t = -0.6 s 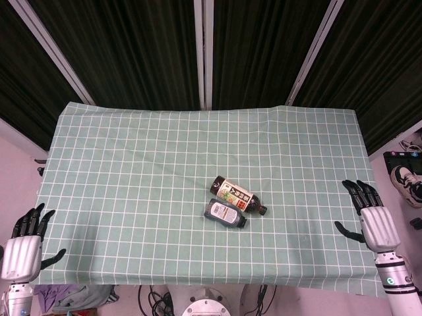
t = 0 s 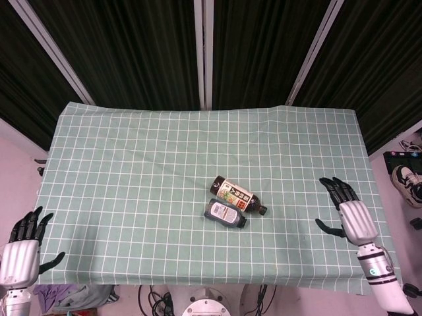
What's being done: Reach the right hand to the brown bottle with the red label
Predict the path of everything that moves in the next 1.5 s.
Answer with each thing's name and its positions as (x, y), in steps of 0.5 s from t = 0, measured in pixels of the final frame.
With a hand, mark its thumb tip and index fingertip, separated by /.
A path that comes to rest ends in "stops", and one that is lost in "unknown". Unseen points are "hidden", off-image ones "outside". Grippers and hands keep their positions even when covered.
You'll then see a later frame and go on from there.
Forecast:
left robot hand: (64, 253)/(53, 214) (59, 260)/(45, 221) (55, 262)/(40, 224) (54, 262)/(38, 225)
right robot hand: (316, 219)/(320, 179) (250, 211)/(247, 167) (235, 205)/(227, 164) (230, 197)/(226, 161)

